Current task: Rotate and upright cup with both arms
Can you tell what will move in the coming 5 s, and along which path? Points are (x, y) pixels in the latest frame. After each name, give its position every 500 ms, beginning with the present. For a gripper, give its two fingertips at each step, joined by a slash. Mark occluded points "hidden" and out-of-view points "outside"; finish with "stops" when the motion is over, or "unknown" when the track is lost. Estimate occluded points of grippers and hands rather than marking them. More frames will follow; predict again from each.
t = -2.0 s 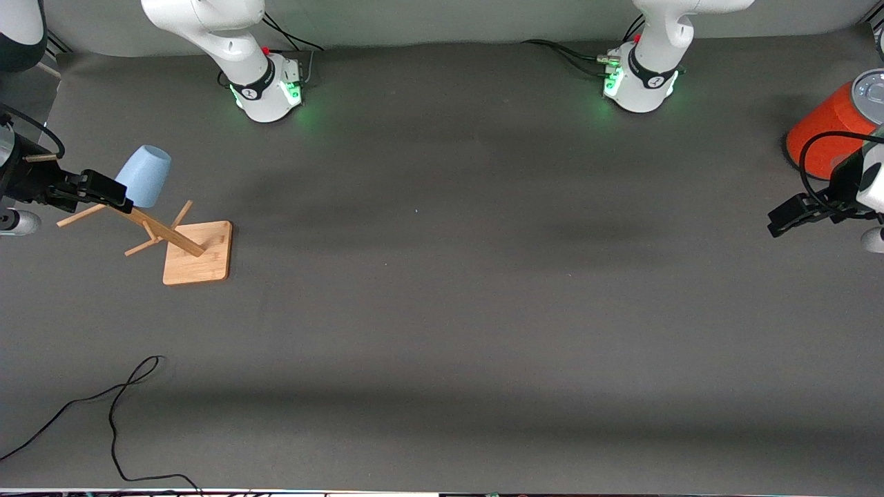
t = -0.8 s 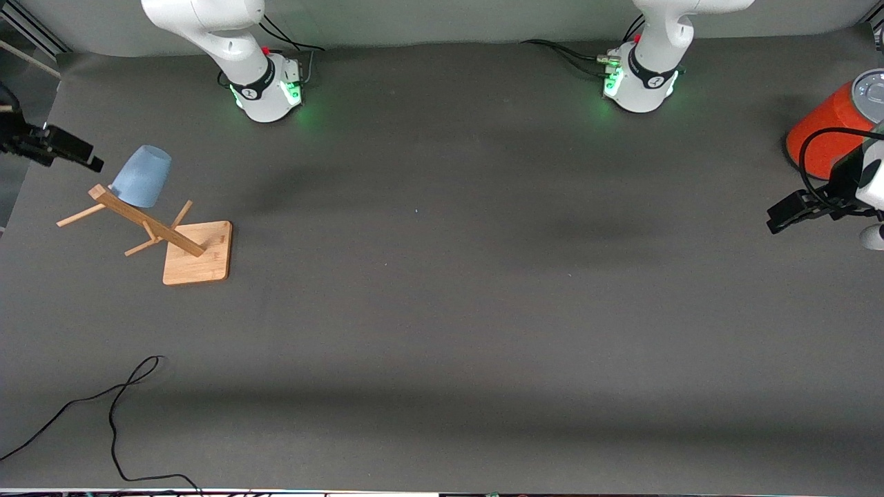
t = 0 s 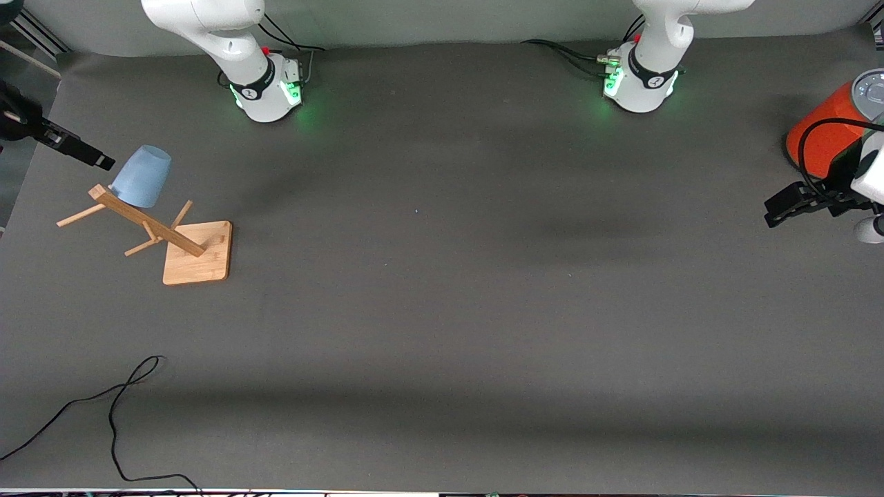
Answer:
light blue cup: (142, 177) (142, 177) (143, 175) (143, 173) (153, 166) (197, 144) (241, 122) (367, 138) (456, 185) (491, 219) (492, 234)
robot's right gripper: (77, 146)/(111, 166) (114, 165)/(145, 184) (126, 175)/(155, 195) (130, 178)/(156, 195) (128, 168)/(154, 186) (144, 139)/(168, 161) (227, 116)/(247, 144) (352, 127)/(368, 160) (445, 175)/(455, 208) (477, 209)/(484, 238) (478, 223)/(482, 250)

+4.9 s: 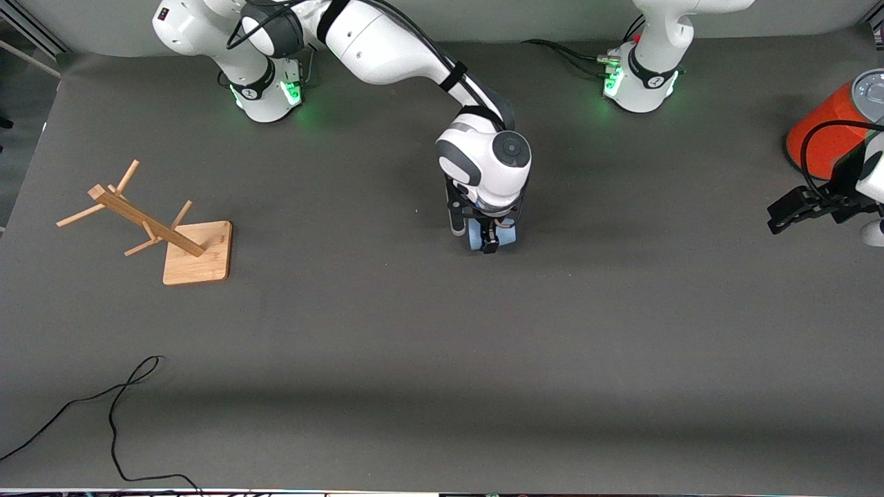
robot's left gripper: (774, 229)/(834, 219) (774, 229)/(834, 219) (774, 229)/(833, 219) (770, 229)/(830, 220) (690, 236)/(746, 226) (541, 262)/(594, 252) (460, 268)/(507, 264) (461, 243)/(498, 243) (464, 241)/(493, 244) (479, 250)/(499, 255) (501, 253)/(503, 253)
robot's right gripper: (478, 221)/(483, 249) (477, 222)/(482, 253) (482, 210)/(486, 244) (402, 154)/(418, 197) (212, 172)/(248, 212) (90, 200)/(132, 227) (60, 218)/(109, 226) (54, 229)/(106, 230) (51, 229)/(103, 230) (57, 230)/(109, 230) (59, 230)/(111, 230)

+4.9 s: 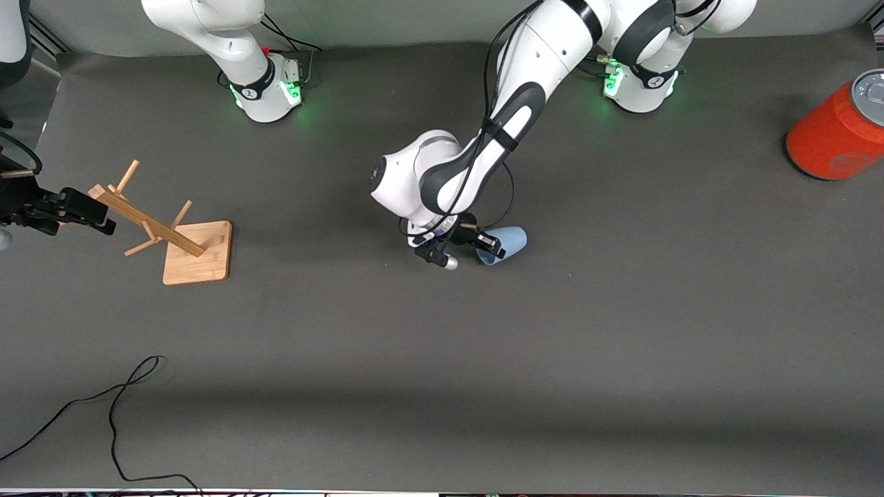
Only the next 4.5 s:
light blue cup: (503, 244) (513, 226) (534, 224) (513, 248) (495, 265) (489, 256) stops
robot's left gripper: (500, 254)/(502, 254) (520, 233)/(523, 234) (552, 225)/(556, 225) (516, 258)/(519, 257) (505, 262)/(507, 261) (499, 255)/(502, 253) (485, 255)/(517, 239) (574, 275)/(622, 258) (720, 242)/(776, 229) (747, 220)/(802, 207)

